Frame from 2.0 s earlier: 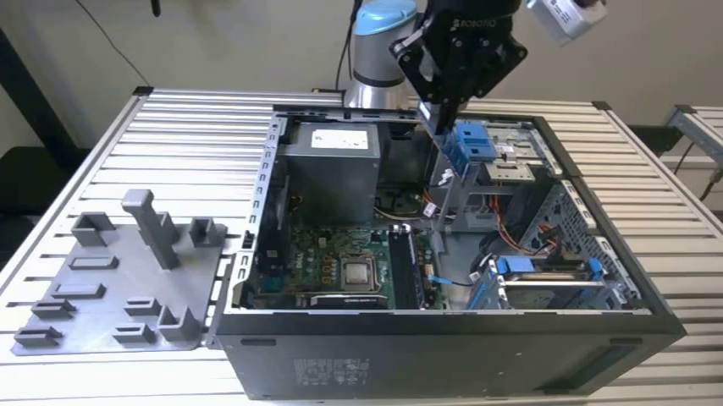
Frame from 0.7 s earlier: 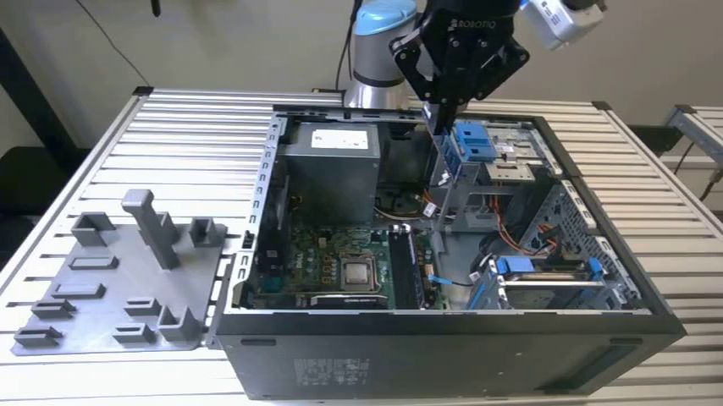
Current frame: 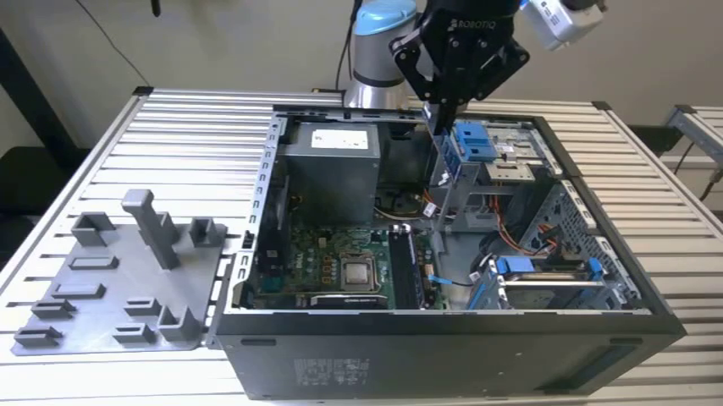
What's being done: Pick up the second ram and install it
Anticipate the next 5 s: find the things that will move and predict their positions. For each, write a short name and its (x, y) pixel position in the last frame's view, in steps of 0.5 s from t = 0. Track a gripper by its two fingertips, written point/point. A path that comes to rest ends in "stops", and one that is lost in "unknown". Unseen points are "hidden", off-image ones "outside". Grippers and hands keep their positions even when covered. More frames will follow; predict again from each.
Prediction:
blue RAM stick: (442, 139) (442, 140) (441, 142) (440, 145) (439, 148) (439, 149) (438, 152) (437, 154) (437, 157) (436, 160) (435, 164)
gripper: (440, 129)/(437, 129) (440, 130)/(437, 130) (439, 132)/(436, 132) (438, 136)/(435, 136) (438, 139)/(434, 139) (437, 140)/(434, 140) (437, 141)/(434, 141) (437, 143)/(433, 143) (436, 145)/(433, 146) (436, 148)/(432, 148) (435, 151)/(431, 152)

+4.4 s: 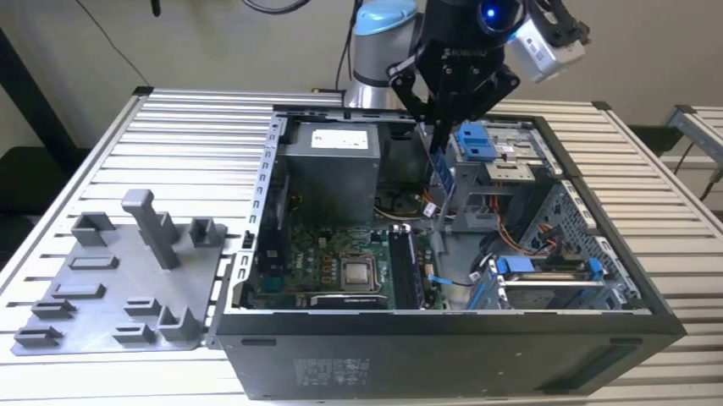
blue RAM stick: (436, 159) (435, 163) (434, 167) (433, 171) (432, 176) (431, 182) (430, 188) (428, 194) (427, 200) (426, 206) (425, 213)
gripper: (436, 147)/(432, 148) (435, 151)/(432, 151) (434, 154)/(431, 154) (433, 159)/(430, 159) (432, 164)/(428, 164) (431, 168)/(427, 168) (430, 174)/(427, 174) (429, 178)/(426, 178) (427, 182)/(424, 182) (426, 187)/(423, 187) (424, 192)/(421, 192)

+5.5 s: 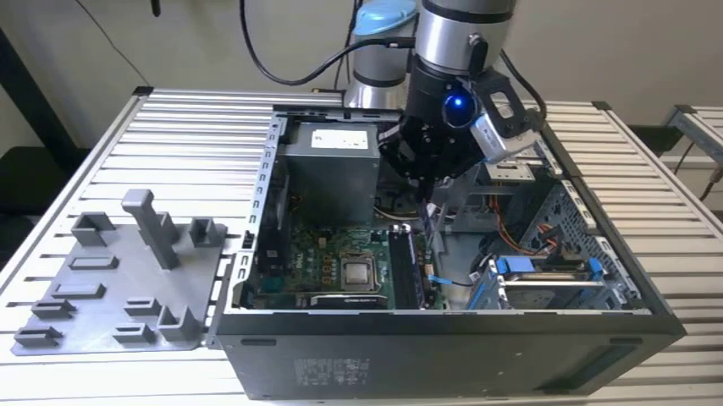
blue RAM stick: (424, 219) (423, 222) (422, 225) (421, 227) (421, 227) (421, 228) (418, 233) (415, 238) (412, 244) (411, 248) (410, 253)
gripper: (423, 197)/(420, 197) (422, 200)/(419, 200) (421, 203)/(419, 203) (421, 204)/(418, 204) (421, 204)/(418, 204) (421, 205)/(418, 205) (418, 209)/(415, 209) (416, 214)/(413, 214) (414, 219)/(411, 219) (412, 225)/(409, 225) (411, 231)/(408, 231)

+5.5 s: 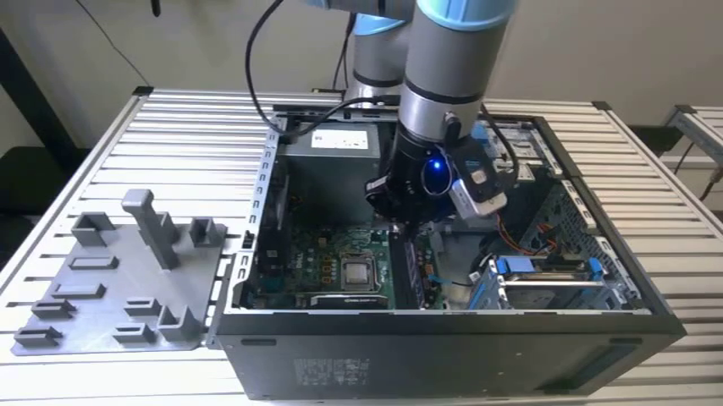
blue RAM stick: (409, 258) (408, 262) (407, 266) (404, 268) (403, 270) (402, 271) stops
gripper: (410, 237)/(407, 237) (409, 241)/(407, 241) (408, 244)/(406, 244) (406, 248)/(404, 248) (405, 251)/(402, 251) (404, 253)/(401, 253) stops

